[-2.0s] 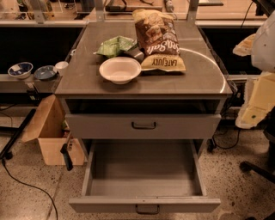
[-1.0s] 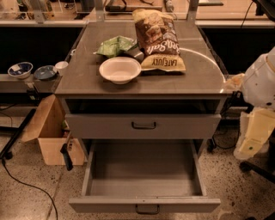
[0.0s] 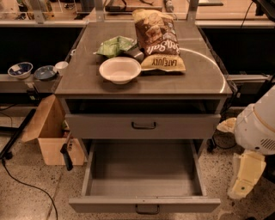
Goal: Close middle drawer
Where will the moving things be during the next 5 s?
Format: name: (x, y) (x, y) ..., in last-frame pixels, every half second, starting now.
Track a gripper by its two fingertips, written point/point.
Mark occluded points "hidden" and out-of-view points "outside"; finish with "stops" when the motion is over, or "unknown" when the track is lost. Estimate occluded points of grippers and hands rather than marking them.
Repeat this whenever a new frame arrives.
robot gripper: (218, 128)/(232, 196) (216, 141)/(228, 209) (216, 153)/(223, 218) (215, 160)/(218, 218) (215, 173)/(214, 208) (215, 188)/(212, 201) (214, 199)/(212, 209) (209, 207)/(208, 217) (200, 211)/(199, 218) (197, 213)/(196, 218) (196, 215)/(195, 218)

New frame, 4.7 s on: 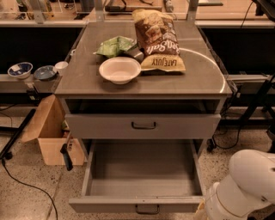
grey drawer with black handle: (144, 175) (144, 175) (144, 175) (144, 175) (144, 175) (144, 175) (144, 175) (144, 175) (144, 175) (144, 173) (144, 168)
robot gripper: (196, 214)/(195, 218) (195, 216)/(194, 218) (194, 218)/(193, 218) (193, 218)/(193, 218) (193, 214)/(193, 218) (193, 210)/(193, 218) (192, 208)/(193, 215) (187, 208)/(187, 215) (183, 209)/(183, 215) (180, 209)/(180, 215) (176, 203)/(175, 209)

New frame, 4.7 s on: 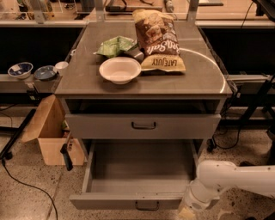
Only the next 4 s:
grey drawer with black handle: (144, 172) (144, 166) (144, 161) (143, 157) (144, 151) (144, 148) (144, 145) (143, 142) (144, 142)
robot gripper: (179, 208)/(179, 214) (174, 200)/(173, 206) (171, 194)/(171, 199) (170, 189)/(170, 194) (168, 183)/(168, 188) (167, 178)/(167, 183) (165, 173)/(165, 177) (164, 169)/(163, 173) (164, 168)/(163, 173)

